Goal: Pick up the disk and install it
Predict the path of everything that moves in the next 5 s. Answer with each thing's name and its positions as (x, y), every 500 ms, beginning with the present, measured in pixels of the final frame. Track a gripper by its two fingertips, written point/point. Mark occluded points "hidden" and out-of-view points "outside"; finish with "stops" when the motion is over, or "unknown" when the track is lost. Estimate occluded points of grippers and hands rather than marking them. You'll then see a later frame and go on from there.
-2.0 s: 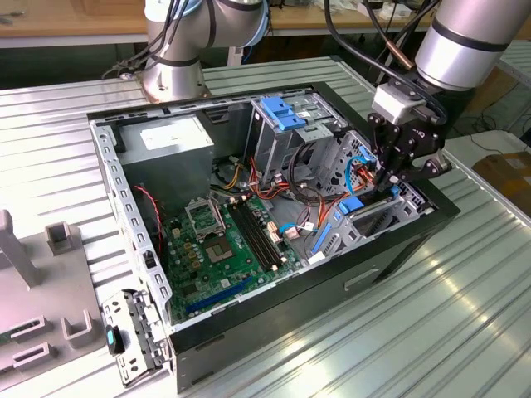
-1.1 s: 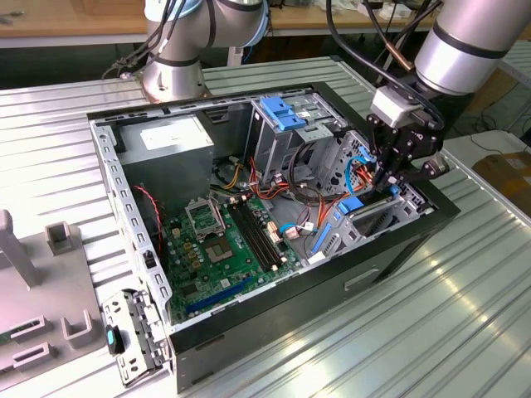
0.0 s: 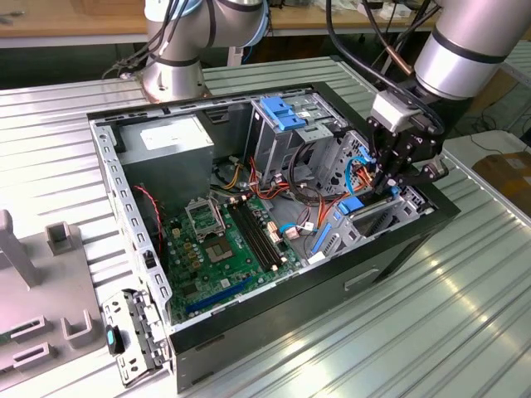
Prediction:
gripper: (378, 184)/(381, 187) (380, 179)/(386, 185) (381, 177)/(388, 183) (385, 180)/(385, 180) (384, 180)/(385, 180) (384, 180)/(385, 180) (385, 179)/(385, 179) (392, 168)/(393, 168) (391, 159)/(392, 159) (388, 156)/(388, 156) (384, 152)/(391, 159)

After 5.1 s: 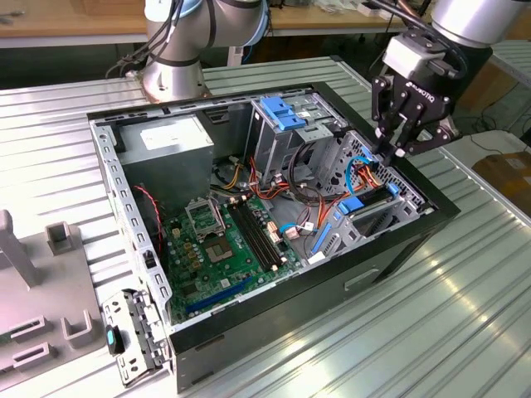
gripper: (381, 151)/(391, 161) (378, 153)/(388, 163) (375, 156)/(385, 165) (377, 159)/(387, 168) (383, 164)/(383, 164) (379, 161)/(388, 169) (375, 164)/(388, 174) (379, 168)/(382, 171) (381, 171)/(384, 174) (379, 175)/(382, 178) (379, 180)/(382, 183)

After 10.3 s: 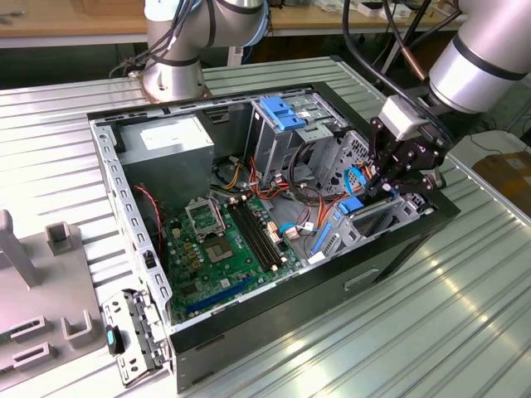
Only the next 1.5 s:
gripper: (375, 190)/(377, 193) (375, 189)/(377, 193) (379, 179)/(385, 186) (382, 181)/(382, 182)

